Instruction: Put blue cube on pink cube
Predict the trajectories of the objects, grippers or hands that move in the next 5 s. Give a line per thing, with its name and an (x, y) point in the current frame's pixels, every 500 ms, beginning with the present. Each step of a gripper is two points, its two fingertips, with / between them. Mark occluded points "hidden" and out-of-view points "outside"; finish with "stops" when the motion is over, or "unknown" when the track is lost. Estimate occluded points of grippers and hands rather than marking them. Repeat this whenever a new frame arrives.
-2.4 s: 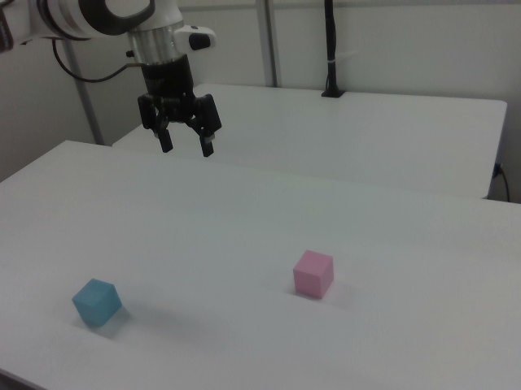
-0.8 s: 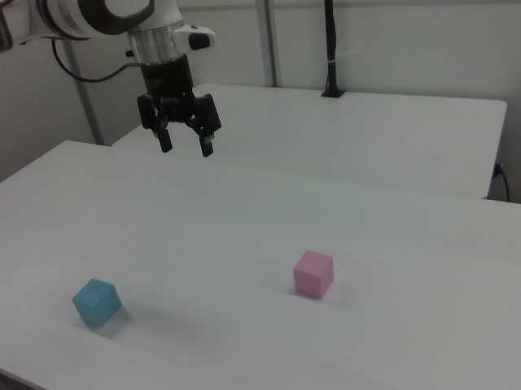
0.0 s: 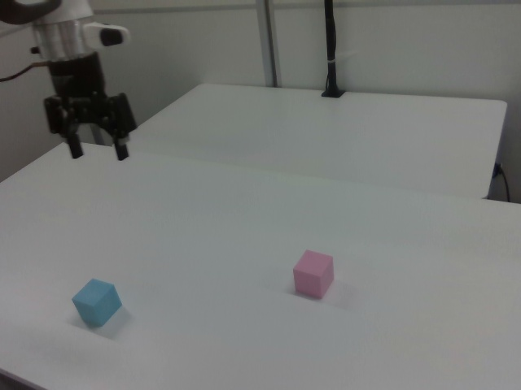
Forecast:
blue cube: (97, 303) (97, 303) (97, 303) (97, 303) (97, 303) (97, 303) (98, 303) (88, 268) (76, 227) (64, 186) (129, 182)
gripper: (125, 158)/(84, 157) (81, 155)/(39, 154) (82, 198)/(41, 194) (107, 260)/(71, 254) (106, 287)/(74, 280) (112, 296)/(81, 289) (113, 302)/(88, 297) (111, 301)/(91, 296) (100, 251)/(80, 248) (74, 180)/(53, 178) (114, 175)/(90, 173)

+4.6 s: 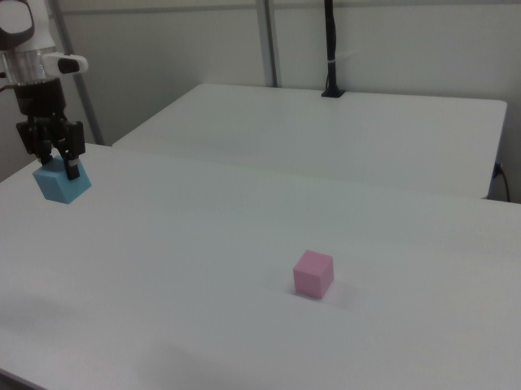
blue cube: (62, 180) (142, 183) (206, 189) (243, 199) (274, 210) (295, 222) (301, 231) (307, 241) (310, 246) stops
gripper: (74, 178)/(53, 176) (131, 174)/(108, 171) (234, 192)/(208, 189) (269, 203)/(241, 199) (292, 206)/(266, 204) (313, 228)/(288, 225) (320, 240)/(296, 236) (324, 242)/(300, 238) stops

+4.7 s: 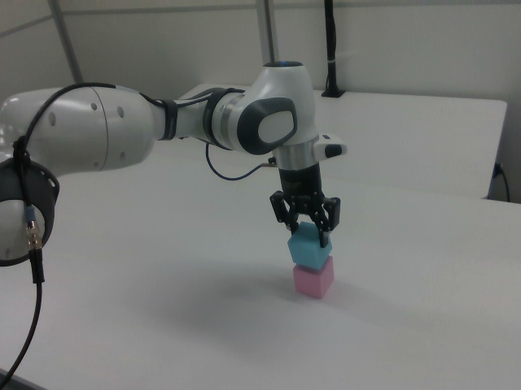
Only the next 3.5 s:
gripper: (325, 246)/(299, 242) (328, 245)/(296, 240) (331, 244)/(293, 237) (326, 210)/(287, 205) (261, 166)/(225, 162) (219, 148)/(183, 144) (202, 141)/(169, 136) (190, 140)/(156, 135)

